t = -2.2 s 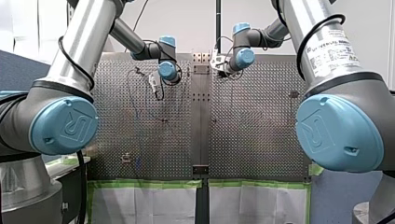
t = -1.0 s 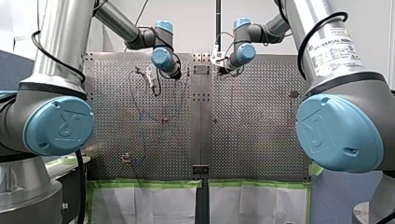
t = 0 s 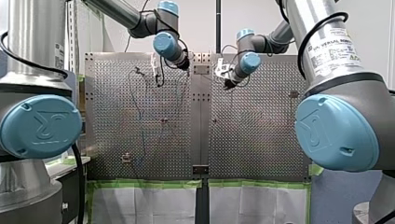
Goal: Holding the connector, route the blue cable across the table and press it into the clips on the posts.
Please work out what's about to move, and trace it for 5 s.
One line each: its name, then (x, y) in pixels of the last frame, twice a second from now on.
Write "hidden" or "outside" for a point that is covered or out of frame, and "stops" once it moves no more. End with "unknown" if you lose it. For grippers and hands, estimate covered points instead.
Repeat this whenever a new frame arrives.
robot's left gripper: (186, 63) (201, 63) (202, 68) (204, 74) (202, 65) (203, 71) (203, 72) (204, 76) stops
robot's right gripper: (227, 85) (233, 86) (235, 86) (235, 86) (235, 86) (236, 86) stops

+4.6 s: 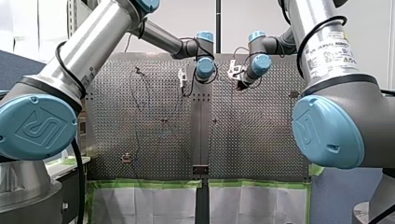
blue cable with connector: (165, 106) (165, 106) (165, 106) (166, 107) (166, 108) (166, 111) (167, 115) (168, 120) (173, 124) (179, 127) (181, 127)
robot's left gripper: (203, 76) (203, 77) (205, 74) (205, 78) (205, 86) (205, 95) (204, 110) (202, 126) (198, 132) (203, 125) (204, 128)
robot's right gripper: (239, 86) (239, 86) (239, 86) (239, 88) (240, 94) (242, 103) (245, 109) (245, 117) (246, 116) (248, 117) (253, 117)

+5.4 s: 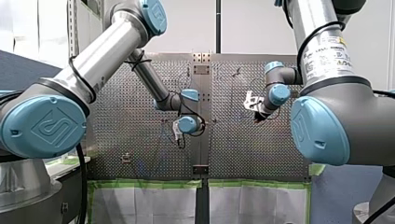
robot's left gripper: (202, 122) (200, 117) (197, 120) (200, 116) (208, 115) (218, 113) (229, 113) (230, 117) (229, 114) (233, 119) (234, 120)
robot's right gripper: (257, 118) (263, 114) (264, 114) (263, 114) (260, 113) (257, 113) (254, 114) stops

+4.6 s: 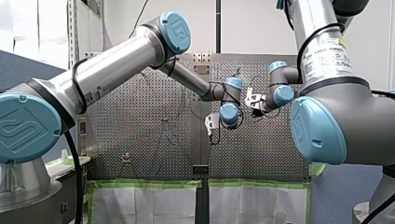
blue cable with connector: (183, 125) (183, 125) (183, 125) (184, 122) (185, 119) (185, 117) stops
robot's left gripper: (232, 122) (233, 120) (233, 119) (230, 105) (228, 85) (229, 76) (230, 75) (228, 73) (225, 82) (224, 84) (226, 88)
robot's right gripper: (254, 113) (254, 113) (254, 112) (254, 102) (255, 81) (253, 77) (253, 72) (253, 71) (255, 68) stops

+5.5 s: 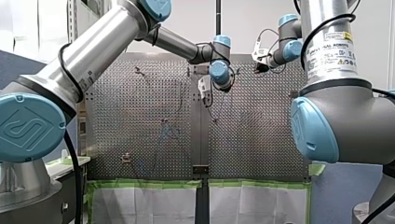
robot's left gripper: (227, 86) (226, 74) (220, 62) (216, 56) (215, 65) (213, 75) (209, 84) (205, 93) (200, 100) (194, 107) (187, 114)

